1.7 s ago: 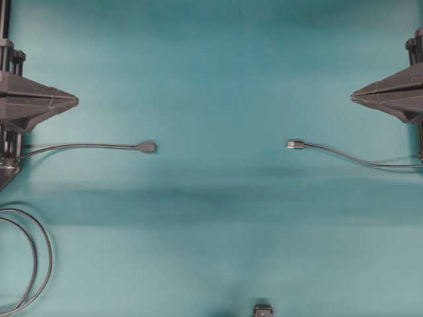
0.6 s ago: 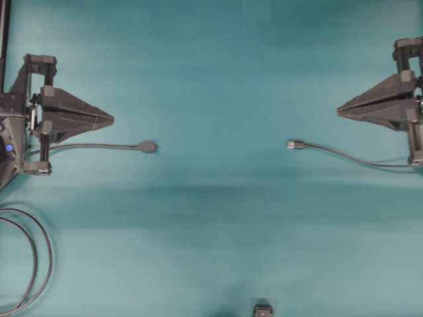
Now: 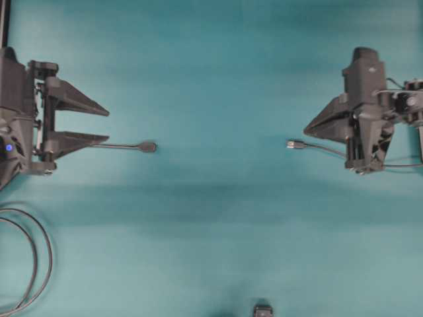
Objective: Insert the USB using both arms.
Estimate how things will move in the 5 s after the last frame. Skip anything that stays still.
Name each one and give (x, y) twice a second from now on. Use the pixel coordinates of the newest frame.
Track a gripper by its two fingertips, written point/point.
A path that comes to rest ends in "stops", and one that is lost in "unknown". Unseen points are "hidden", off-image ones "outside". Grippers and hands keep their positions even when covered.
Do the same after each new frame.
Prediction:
silver-tipped male USB plug: (297, 145) (297, 145) (297, 145) (297, 145) (297, 145) hidden (297, 146) (297, 149) (296, 152) (296, 155) (294, 155)
robot's left gripper: (108, 113)/(107, 147) (122, 118)/(121, 159) (129, 122)/(129, 163) (131, 125)/(130, 166) (133, 127)/(131, 168) (132, 128)/(130, 168) (128, 133)/(126, 167) (140, 134)/(138, 168) (141, 135)/(139, 166) (141, 137)/(139, 165) (145, 138)/(142, 162)
robot's right gripper: (307, 133)/(308, 126) (304, 153)/(307, 123) (301, 157)/(304, 129) (300, 159)/(305, 132) (306, 159)/(309, 137) (300, 163)/(303, 146) (301, 163)/(304, 147) (301, 160)/(303, 150) stops

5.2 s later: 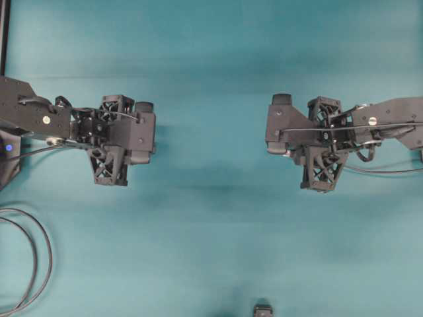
black female USB socket: (147, 147) (143, 147) (142, 147) (153, 152) (163, 156) (179, 153) (202, 138) (213, 133) (214, 134) stops
silver-tipped male USB plug: (293, 155) hidden hidden hidden hidden (279, 107) (266, 118) (257, 119) (248, 122) (240, 125) (238, 126)
robot's left gripper: (144, 145)/(143, 158) (144, 146)/(143, 158) (135, 143)/(136, 156) (130, 151)/(130, 163) (145, 170)/(142, 172) (178, 159)/(175, 158) (199, 145)/(198, 142) (213, 137)/(214, 135) (213, 141)/(214, 139) stops
robot's right gripper: (299, 160)/(300, 150) (298, 159)/(299, 149) (291, 132)/(291, 121) (290, 90)/(292, 78) (290, 98)/(292, 89) (292, 104)/(294, 96) (273, 120)/(273, 114) (263, 122)/(263, 116) (257, 124)/(256, 118) (247, 128)/(245, 122) (245, 128)/(244, 122)

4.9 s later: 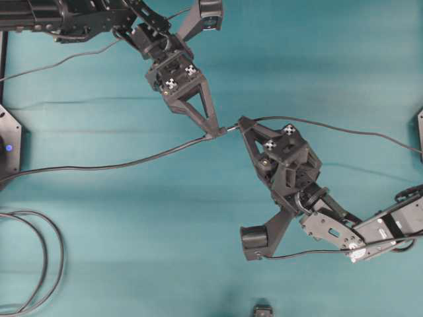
black female USB socket: (216, 133) (217, 134) (218, 136) (220, 139) (219, 140) (214, 144) (213, 146) (212, 149) (212, 151) (215, 153) (218, 148)
silver-tipped male USB plug: (238, 125) (238, 126) (237, 126) (235, 126) (234, 127) (230, 131) (230, 135) (229, 140) (229, 144) (228, 143) (233, 140)
robot's left gripper: (215, 141)/(216, 139) (216, 142)/(216, 141) (220, 141)/(220, 140) (223, 142)/(224, 140) (223, 142)/(224, 141) (219, 145)/(220, 144) (218, 145)/(219, 145) (212, 148)/(213, 148) (219, 152)/(219, 152) (223, 152)/(223, 152) (224, 151)/(224, 151)
robot's right gripper: (245, 128)/(244, 122) (242, 132)/(240, 126) (240, 132)/(239, 126) (235, 134)/(233, 127) (234, 134)/(233, 128) (230, 141)/(228, 135) (226, 145)/(223, 139) (227, 151)/(224, 145) (227, 155)/(224, 149) (226, 156)/(223, 150) (228, 153)/(226, 147)

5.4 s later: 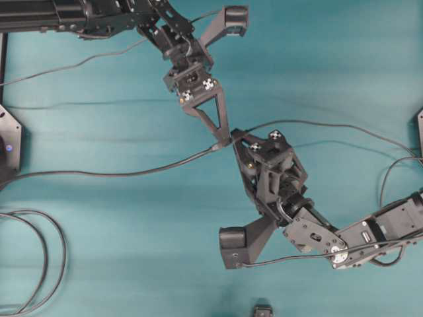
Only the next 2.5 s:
black female USB socket: (221, 144) (223, 139) (214, 132) (215, 138) (216, 146) (217, 151)
silver-tipped male USB plug: (237, 138) (238, 132) (229, 126) (229, 134) (230, 143) (231, 150)
robot's left gripper: (227, 148)/(228, 148) (229, 143)/(230, 143) (221, 131)/(222, 139) (229, 138)/(229, 149) (230, 130)/(228, 163) (207, 96)/(209, 135)
robot's right gripper: (235, 154)/(232, 140) (245, 162)/(244, 128) (269, 129)/(295, 84) (286, 107)/(325, 62) (291, 104)/(331, 58) (307, 105)/(345, 62)

